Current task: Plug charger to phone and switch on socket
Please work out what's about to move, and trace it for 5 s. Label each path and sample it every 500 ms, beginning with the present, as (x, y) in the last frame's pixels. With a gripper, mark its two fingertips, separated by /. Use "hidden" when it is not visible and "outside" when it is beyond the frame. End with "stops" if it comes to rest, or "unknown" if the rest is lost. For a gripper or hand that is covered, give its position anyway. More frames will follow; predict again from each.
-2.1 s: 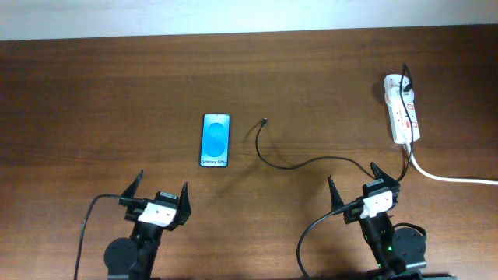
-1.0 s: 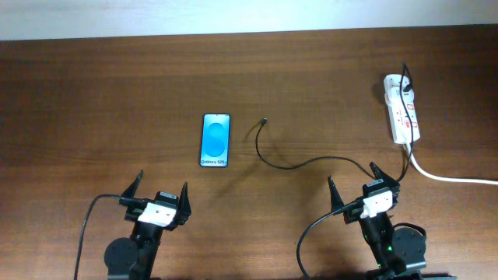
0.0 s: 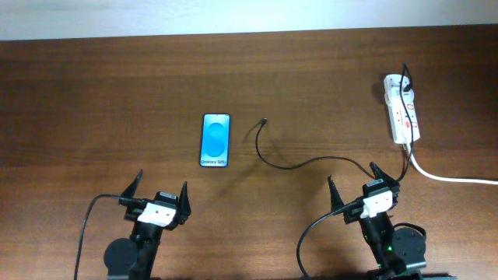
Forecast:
robot's left gripper: (142, 172)/(183, 183) (142, 173)/(183, 183) (135, 155)/(178, 165) (146, 116)/(187, 127) (173, 117)/(209, 122) (171, 114)/(209, 115) (186, 119)/(221, 121) (186, 119)/(221, 121) (191, 117)/(226, 115) (196, 129)/(230, 128) (197, 134)/(231, 134)

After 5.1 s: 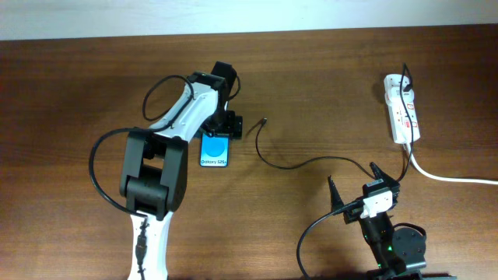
blue-screen Galaxy phone: (215, 140) (215, 140) (215, 140) (216, 140) (216, 141) (213, 142) (215, 136) (222, 132) (227, 128) (237, 122) (229, 124)
robot's left gripper: (200, 137)/(233, 138) (201, 138)/(234, 139) (201, 138)/(234, 139) (205, 139)/(231, 140) (203, 140)/(229, 141) (200, 141)/(226, 142) (202, 139)/(227, 139) (212, 130)/(238, 123) (222, 139)/(241, 119) (235, 134)/(249, 108) (231, 133)/(245, 108)

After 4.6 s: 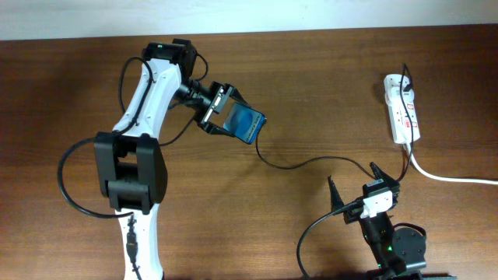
blue-screen Galaxy phone: (240, 121) (227, 125) (214, 129) (211, 131) (222, 132) (236, 132) (249, 132) (253, 132) (252, 137) (282, 103) (283, 84)
robot's left gripper: (235, 134)/(249, 108) (227, 134)/(243, 110) (201, 136)/(223, 119) (196, 135)/(220, 122) (215, 136)/(233, 115) (235, 140)/(249, 118) (240, 141)/(254, 118) (241, 141)/(255, 118) (250, 128)/(250, 128) (245, 106)/(255, 95) (259, 95)/(265, 82)
robot's right gripper: (331, 178)/(370, 164) (331, 177)/(371, 163) (326, 164)/(363, 148) (302, 134)/(331, 121) (274, 125)/(294, 130) (251, 131)/(268, 138) (252, 129)/(264, 134) (255, 129)/(261, 131) (258, 132)/(258, 132) (291, 99)/(291, 99) (290, 83)/(290, 84)

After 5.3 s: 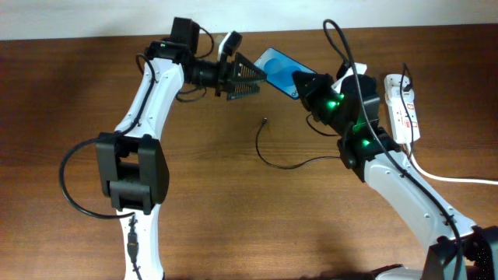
blue-screen Galaxy phone: (284, 74) (299, 52) (303, 40) (297, 39) (295, 35) (283, 38) (250, 48) (222, 55) (215, 55) stops
robot's left gripper: (259, 87)/(266, 74) (269, 62)/(278, 43) (282, 46)/(288, 24) (291, 40)/(296, 23) (302, 25)/(303, 24) (301, 27)/(301, 26) (259, 51)/(259, 50) (228, 48)/(229, 48) stops
robot's right gripper: (297, 75)/(297, 75) (316, 57)/(316, 57) (294, 52)/(294, 53) (298, 50)/(298, 50) (299, 43)/(299, 43) (286, 46)/(290, 58) (289, 79)/(311, 92) (263, 108)/(279, 113) (255, 120)/(266, 123) (254, 121)/(263, 124) (254, 122)/(262, 125)

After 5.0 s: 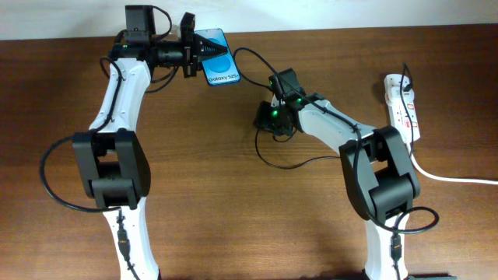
blue-screen Galaxy phone: (217, 57) (217, 57) (216, 58) (228, 61) (243, 65) (251, 67) (251, 67) (250, 67) stops
black charger cable: (342, 158) (342, 156) (345, 155) (350, 158) (342, 159) (334, 155) (332, 152) stops
robot's left gripper: (226, 51)/(226, 50) (226, 51)/(226, 51) (228, 52)/(228, 52) (239, 55)/(239, 54) (264, 63)/(264, 62) (264, 62)/(264, 62) stops
robot's right gripper: (254, 122)/(262, 125) (258, 121)/(258, 121) (262, 121)/(262, 121) (278, 111)/(278, 111) (272, 131)/(272, 131) (258, 122)/(258, 122) (251, 116)/(251, 116) (250, 113)/(250, 113) stops

